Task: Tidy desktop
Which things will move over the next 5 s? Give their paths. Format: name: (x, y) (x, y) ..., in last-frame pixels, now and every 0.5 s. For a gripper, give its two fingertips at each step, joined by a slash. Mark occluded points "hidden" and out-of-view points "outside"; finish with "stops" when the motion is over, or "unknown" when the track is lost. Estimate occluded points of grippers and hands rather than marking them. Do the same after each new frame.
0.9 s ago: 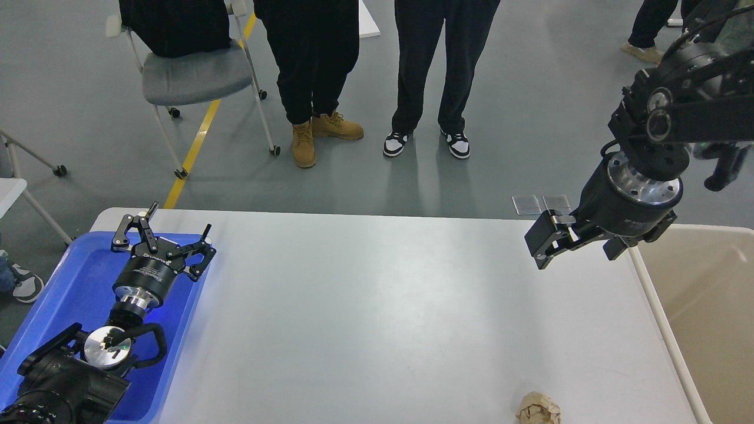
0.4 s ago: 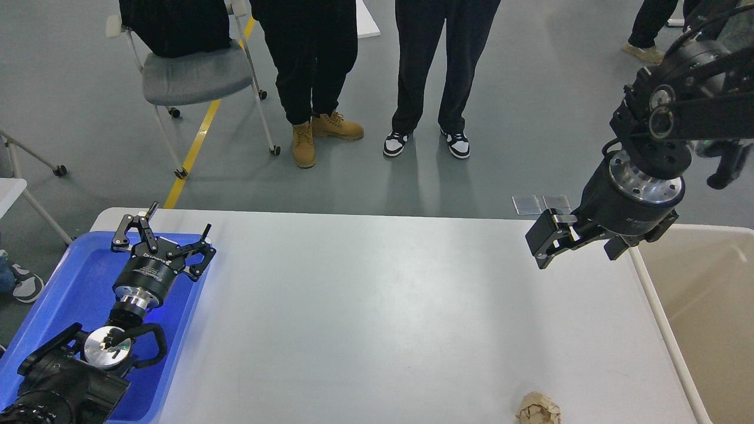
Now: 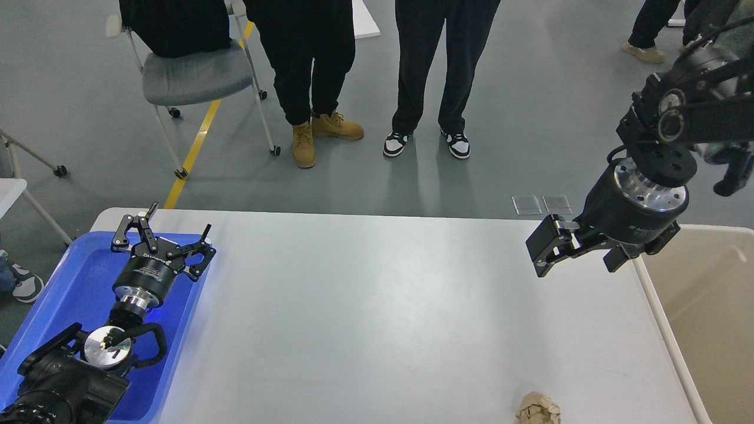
crumpled brown paper ball: (538, 411) (538, 411) (538, 411) (538, 411) (538, 411) (538, 411) (533, 413) (527, 411) (570, 389) (630, 349) (685, 303)
robot's right gripper: (528, 259)/(590, 257) (526, 312)/(584, 313) (527, 350)/(579, 354) (523, 385)/(572, 392) (514, 388)/(562, 395) (504, 393)/(551, 400) (502, 400)/(537, 405) (514, 402)/(514, 402) (544, 388)/(544, 388) (620, 339)/(620, 339) (680, 298)/(680, 298)

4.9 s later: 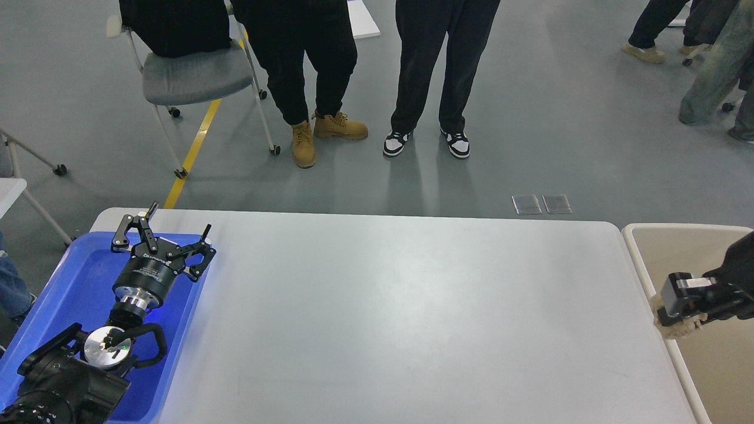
crumpled brown paper ball: (673, 316) (725, 261) hidden hidden hidden (736, 322) hidden hidden hidden hidden hidden
robot's right gripper: (665, 304)/(665, 304) (724, 258)/(724, 258) outside outside outside outside/(748, 332) (753, 298)/(738, 343) (751, 266)/(737, 311) (700, 153)/(696, 202) (592, 89)/(592, 140) (528, 103)/(516, 152)

